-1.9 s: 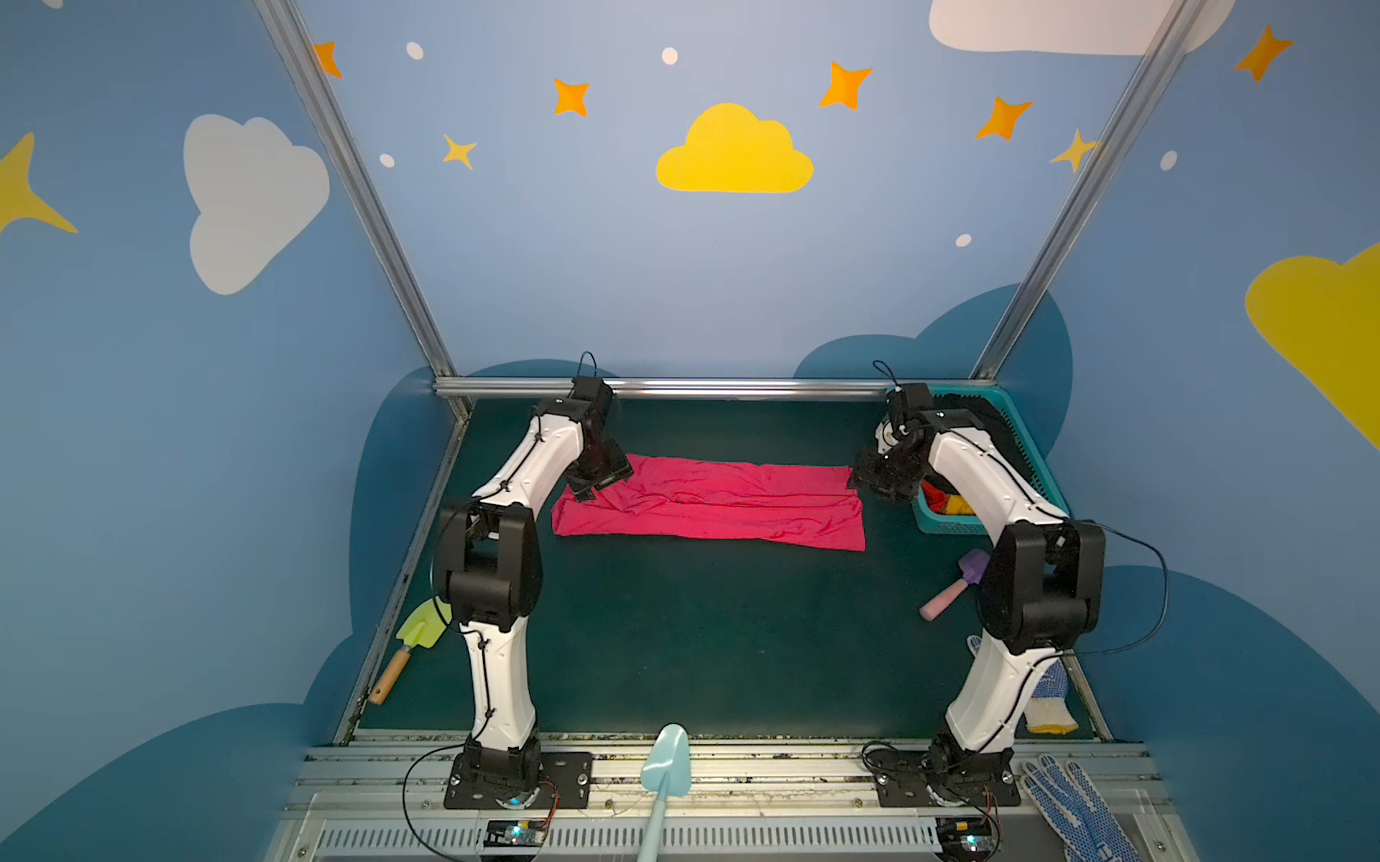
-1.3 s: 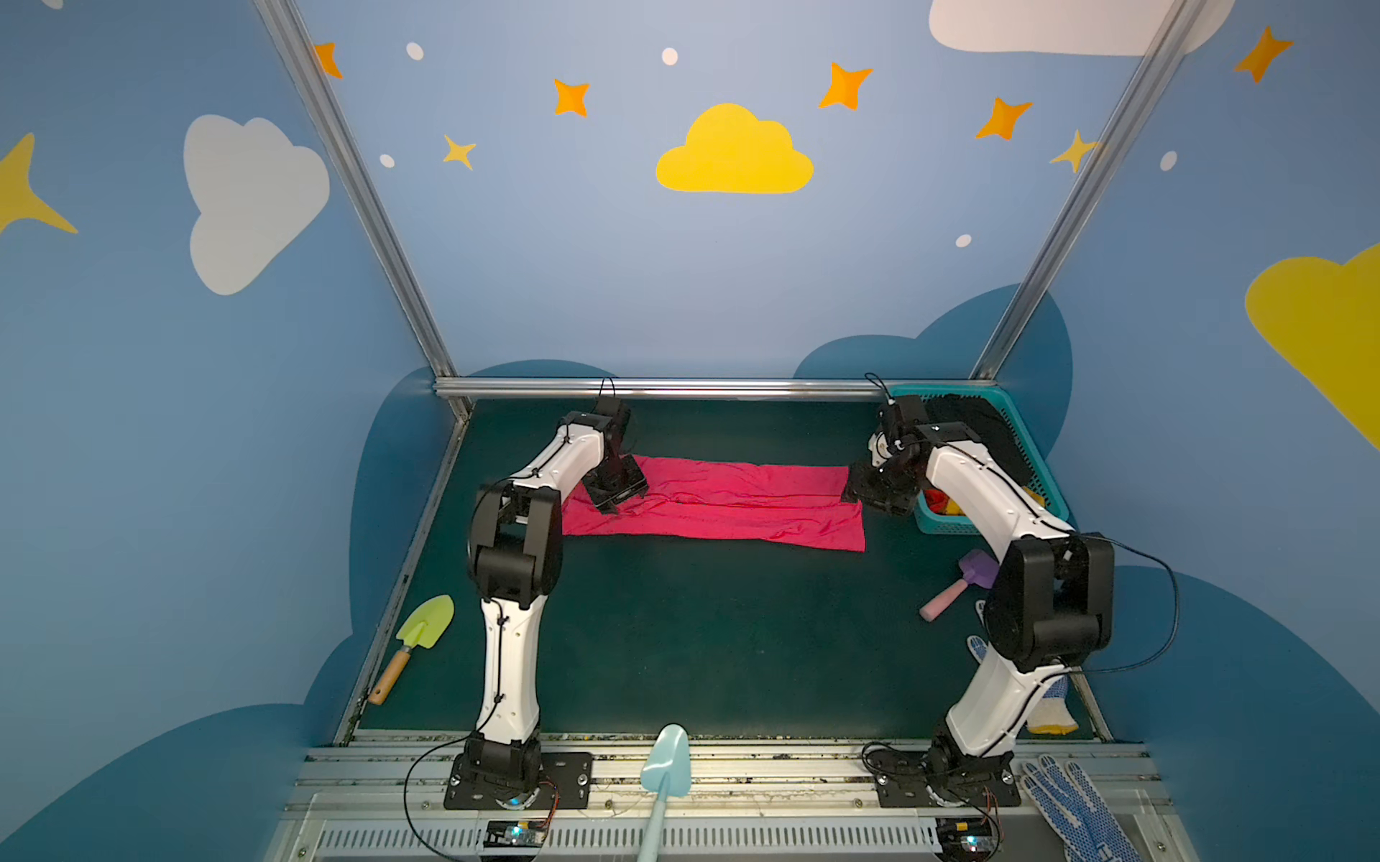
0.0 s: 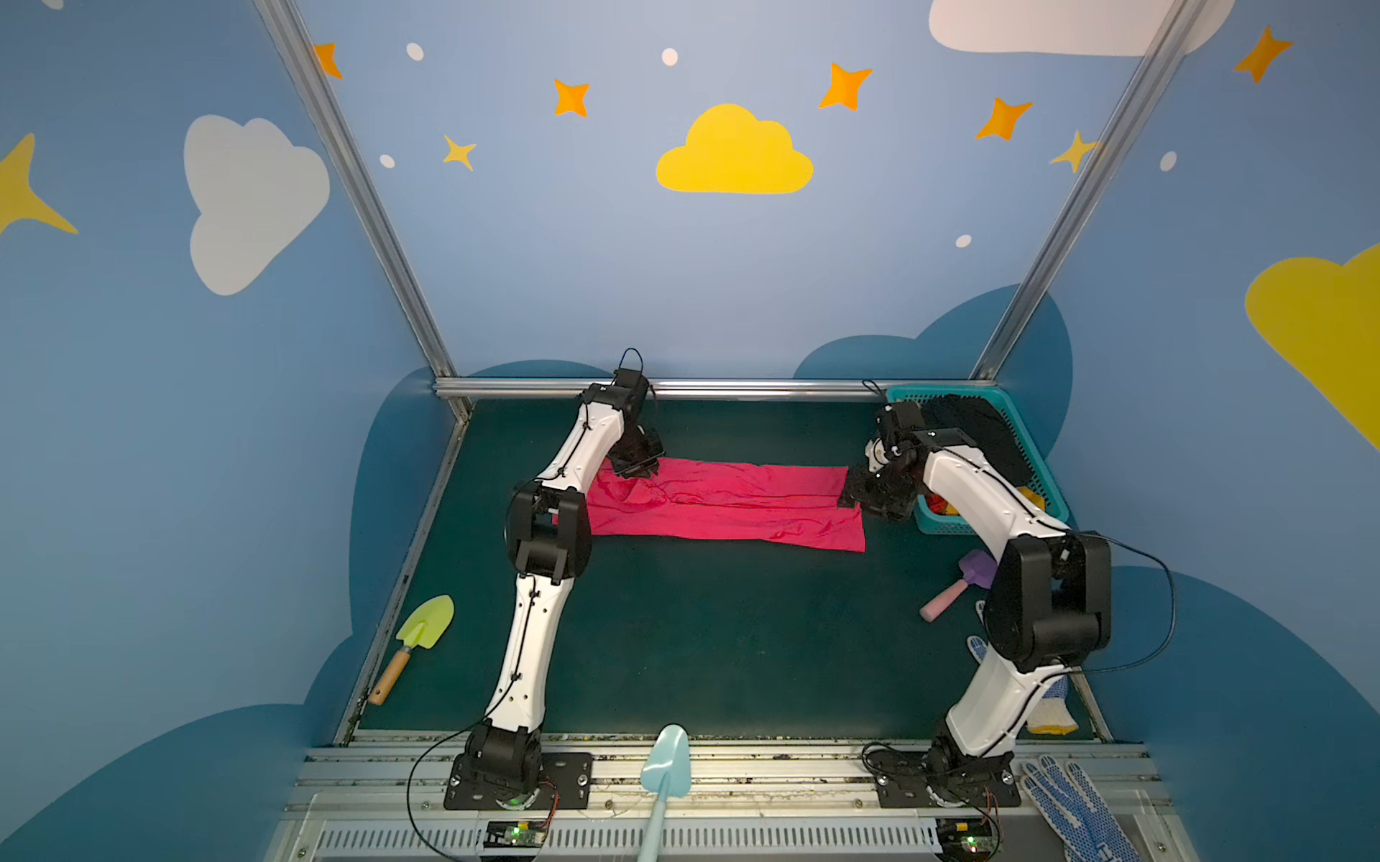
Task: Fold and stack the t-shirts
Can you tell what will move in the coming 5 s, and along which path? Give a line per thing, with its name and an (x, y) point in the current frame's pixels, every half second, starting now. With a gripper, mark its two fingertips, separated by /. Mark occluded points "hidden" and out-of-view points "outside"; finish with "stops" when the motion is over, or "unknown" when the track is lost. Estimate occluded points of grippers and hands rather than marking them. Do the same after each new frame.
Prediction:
pink t-shirt: (709, 502) (709, 502) (709, 501) (709, 500) (709, 500) (709, 500) (709, 500) (709, 500) (709, 500) (713, 504) (733, 517)
robot's left gripper: (651, 473)/(656, 471) (666, 478)/(676, 475) (653, 470)/(684, 460) (619, 475)/(620, 474) (620, 507)/(620, 507) (627, 502)/(627, 502) (637, 481)/(637, 480) (657, 450)/(657, 449) (632, 424)/(633, 424) (624, 505)/(624, 505) (643, 467)/(643, 467)
robot's right gripper: (839, 502)/(866, 511) (839, 503)/(865, 511) (835, 505)/(861, 513) (828, 507)/(854, 515) (827, 508)/(852, 515) (827, 508)/(852, 516) (827, 510)/(852, 518) (824, 512)/(849, 519) (804, 483)/(818, 485) (811, 496)/(815, 497) (816, 553)/(824, 554)

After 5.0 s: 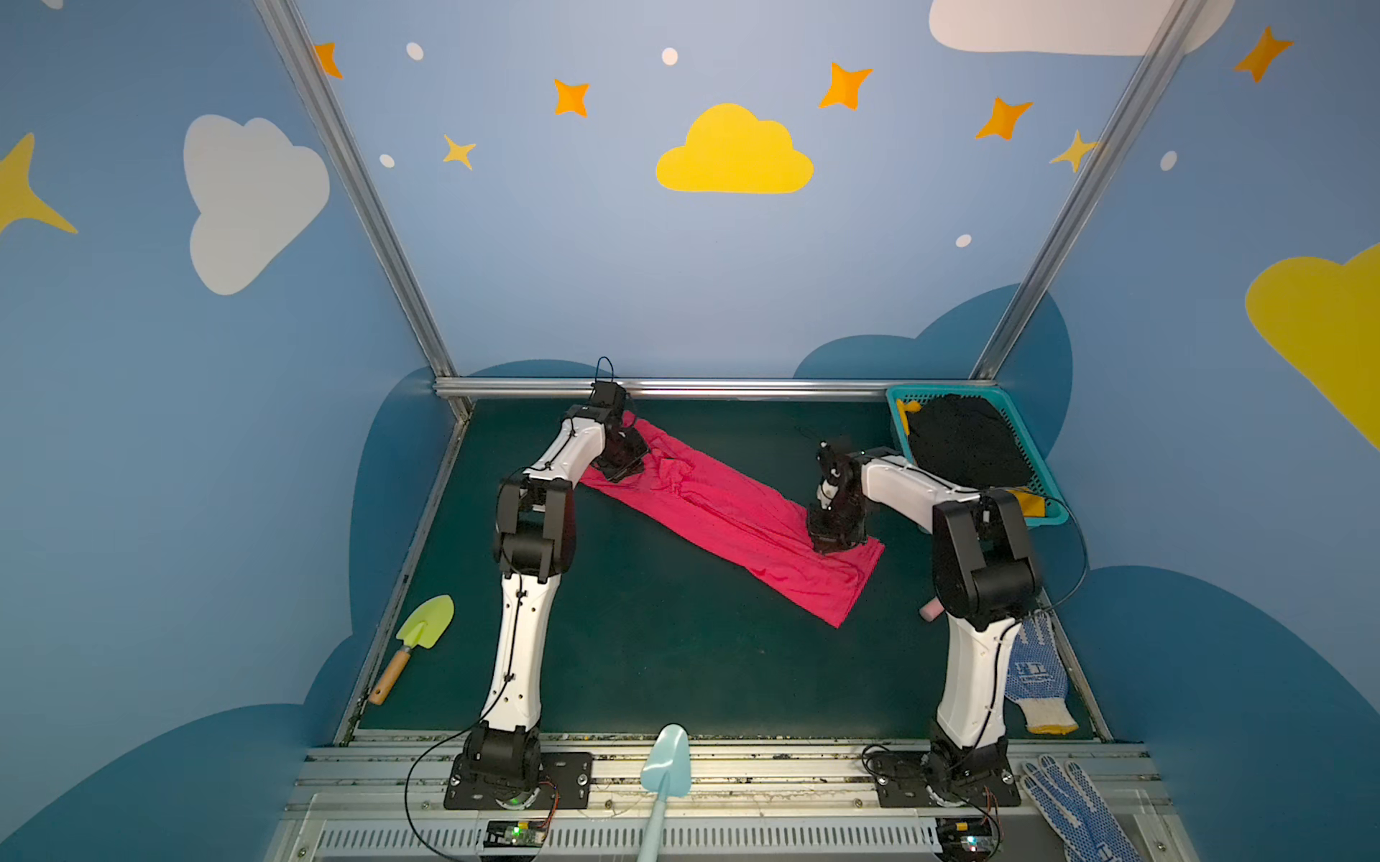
pink t-shirt: (733, 517) (724, 546) (720, 558) (718, 558) (718, 558) (717, 557) (716, 556) (716, 556) (715, 557) (714, 558) (705, 528)
robot's left gripper: (643, 467)/(643, 467) (714, 451)/(714, 451) (724, 440)/(724, 439) (716, 386)/(733, 374) (651, 556)/(688, 547) (650, 666)/(696, 660) (658, 679)/(692, 674) (676, 688)/(691, 684) (684, 691)/(684, 691) (674, 691)/(674, 691) (659, 629)/(659, 629)
robot's right gripper: (816, 553)/(824, 554) (757, 625)/(766, 626) (729, 635)/(746, 636) (732, 593)/(762, 594) (778, 645)/(814, 646) (764, 672)/(787, 672) (744, 687)/(780, 685) (788, 677)/(830, 682) (782, 676)/(805, 681) (780, 684)/(781, 684) (767, 615)/(768, 615)

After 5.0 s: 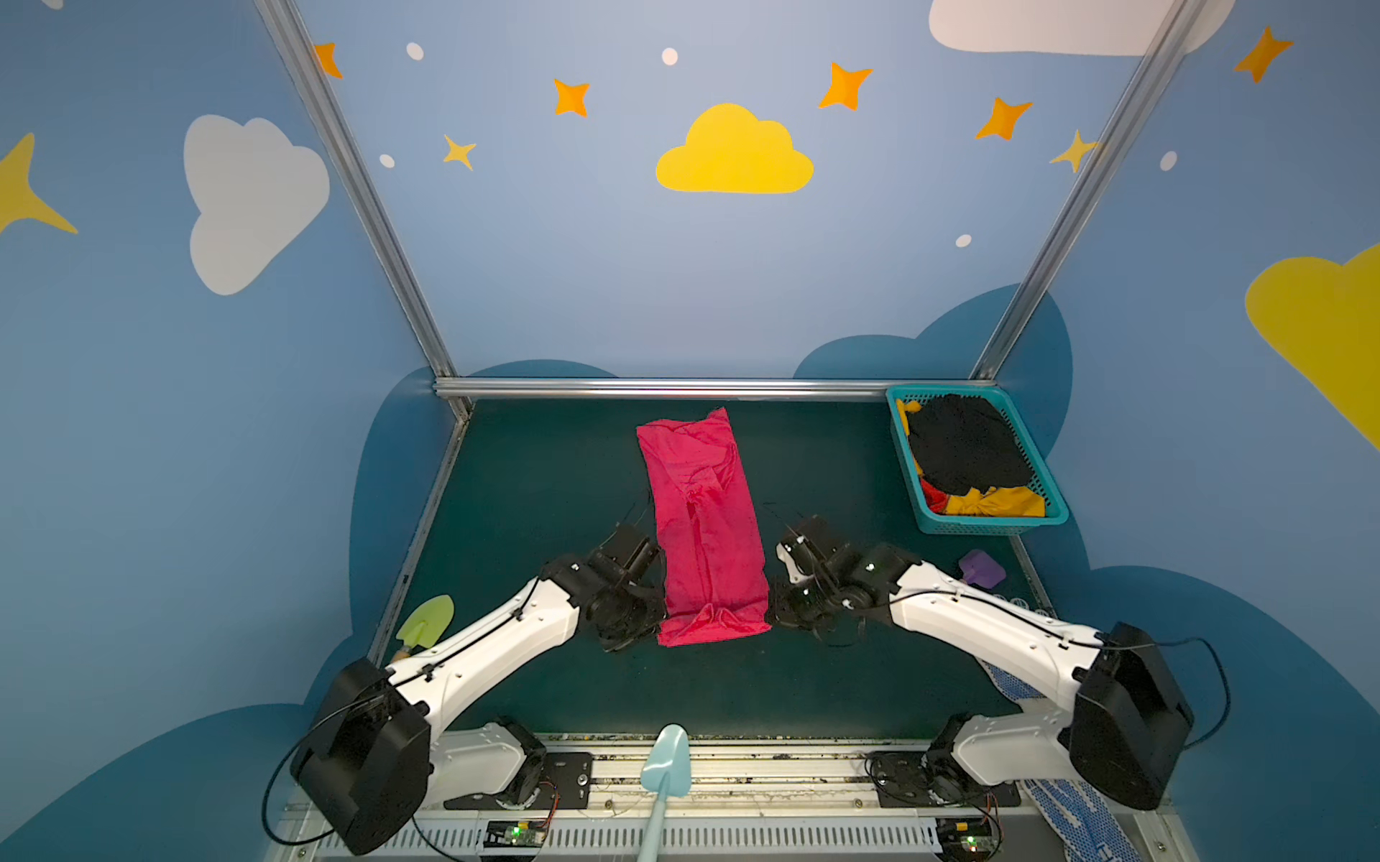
pink t-shirt: (705, 528) (704, 511) (705, 503) (705, 500) (705, 500) (705, 500) (705, 500) (705, 500) (705, 500) (705, 500) (702, 513)
robot's left gripper: (659, 629)/(659, 629) (659, 550)/(659, 550) (660, 521)/(661, 521) (653, 520)/(661, 515) (637, 507)/(659, 494) (666, 547)/(666, 547) (671, 536)/(671, 536) (672, 491)/(672, 491) (636, 484)/(663, 473) (632, 585)/(677, 568) (661, 587)/(677, 579)
robot's right gripper: (767, 615)/(768, 615) (753, 543)/(754, 543) (752, 518)/(753, 518) (746, 509)/(754, 512) (749, 496)/(772, 506) (736, 531)/(736, 532) (738, 523)/(738, 523) (741, 493)/(741, 493) (757, 498)/(780, 503) (764, 565)/(794, 573) (751, 570)/(770, 575)

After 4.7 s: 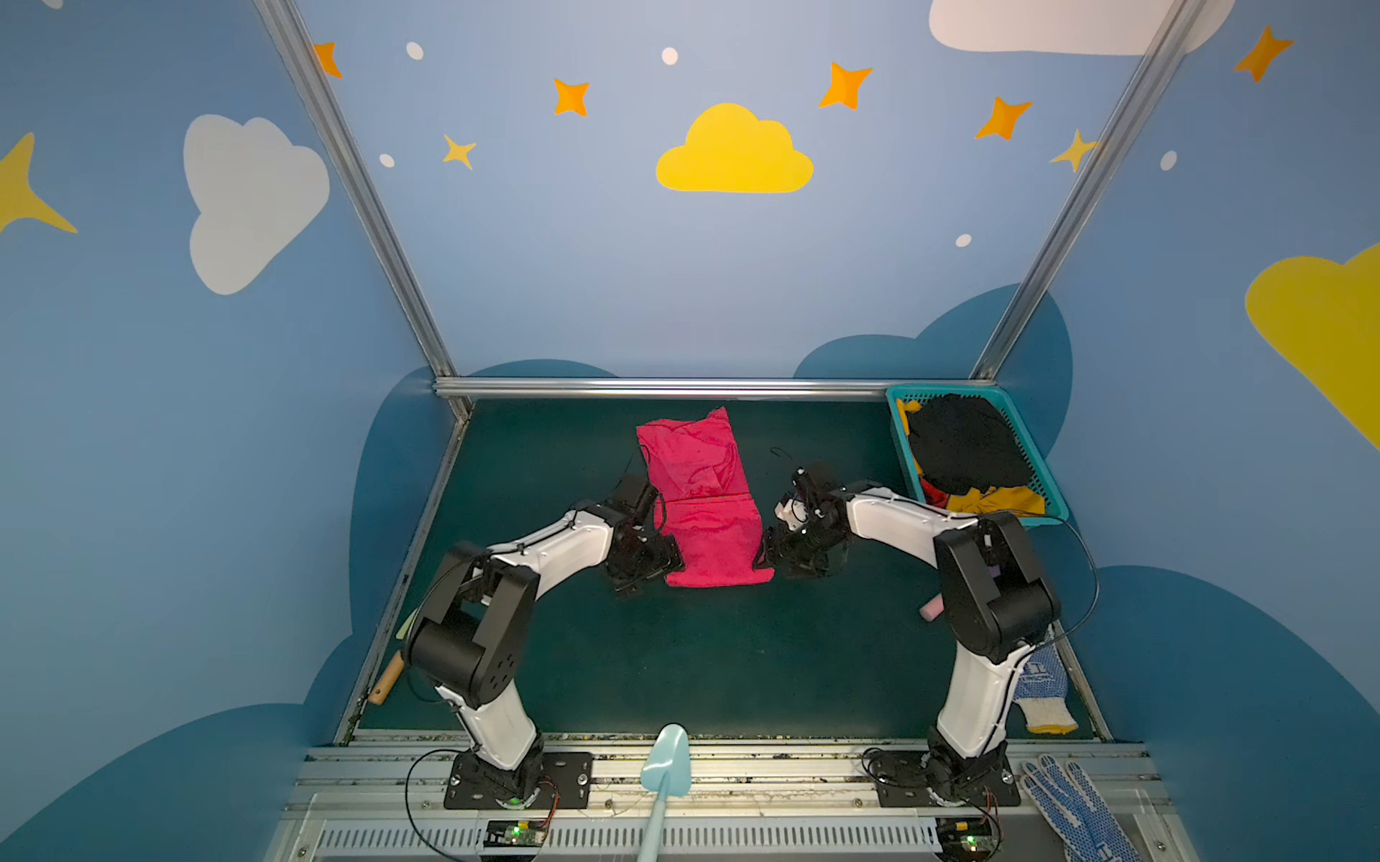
pink t-shirt: (705, 500) (700, 522) (695, 543) (693, 528) (693, 510) (695, 508) (696, 506) (681, 496) (598, 471) (552, 463) (520, 459)
robot's left gripper: (644, 586)/(683, 571) (671, 587)/(673, 587) (654, 615)/(655, 615) (644, 559)/(646, 558) (652, 478)/(656, 475) (625, 471)/(662, 450) (633, 533)/(668, 517) (656, 507)/(658, 506) (552, 473)/(554, 473) (513, 472)/(516, 472) (475, 465)/(496, 462)
robot's right gripper: (754, 566)/(784, 574) (755, 575)/(757, 575) (748, 616)/(749, 616) (750, 551)/(751, 551) (742, 475)/(742, 475) (749, 461)/(775, 474) (760, 511)/(787, 522) (765, 514)/(793, 526) (767, 517)/(794, 528) (759, 517)/(788, 528) (747, 521)/(777, 531)

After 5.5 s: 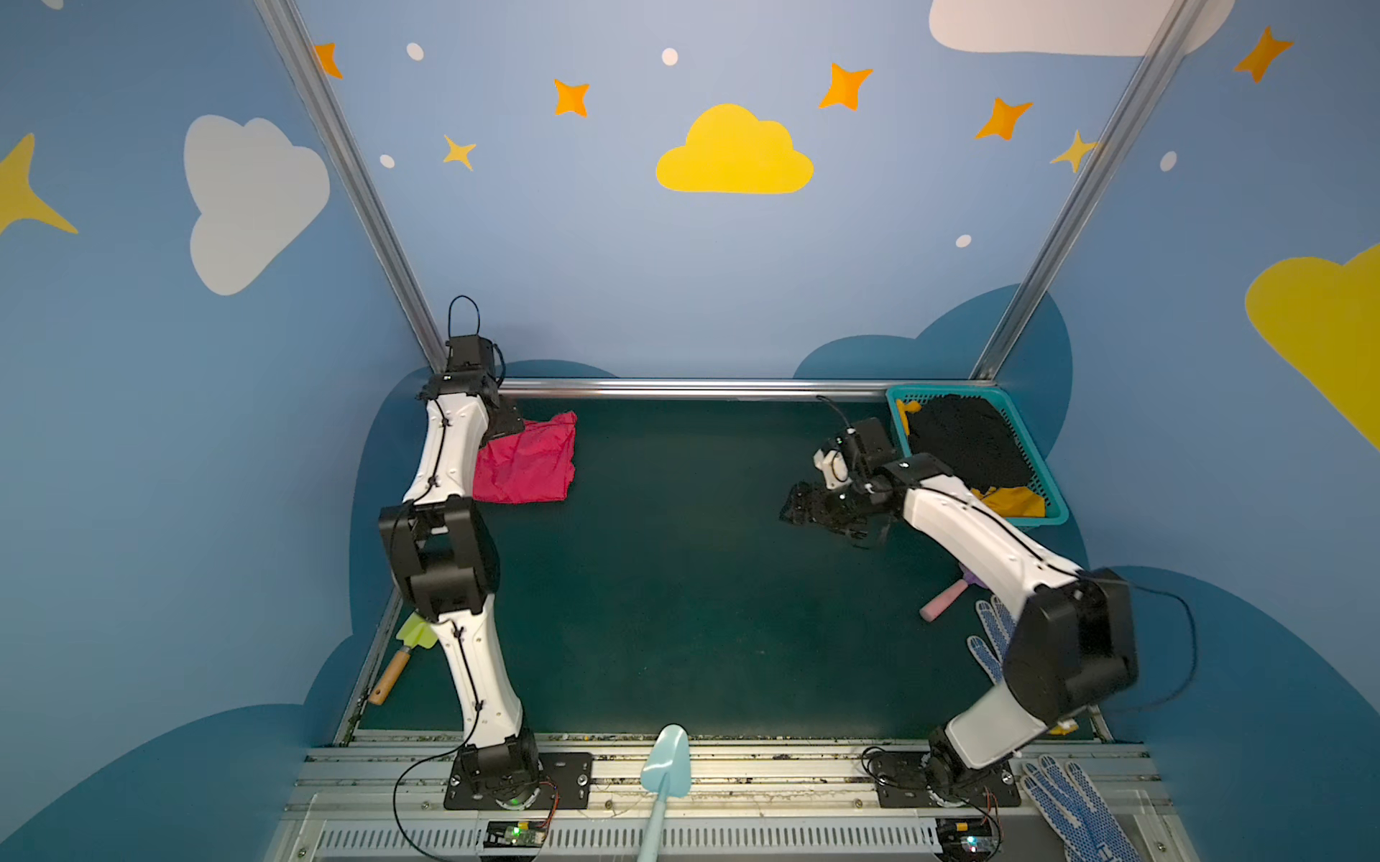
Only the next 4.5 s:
robot's left gripper: (451, 436)/(504, 427) (483, 537)/(539, 522) (506, 542)/(559, 531) (512, 534)/(563, 526) stops
robot's right gripper: (784, 515)/(825, 524) (882, 547)/(936, 551) (876, 538)/(927, 538) (877, 523)/(926, 525) stops

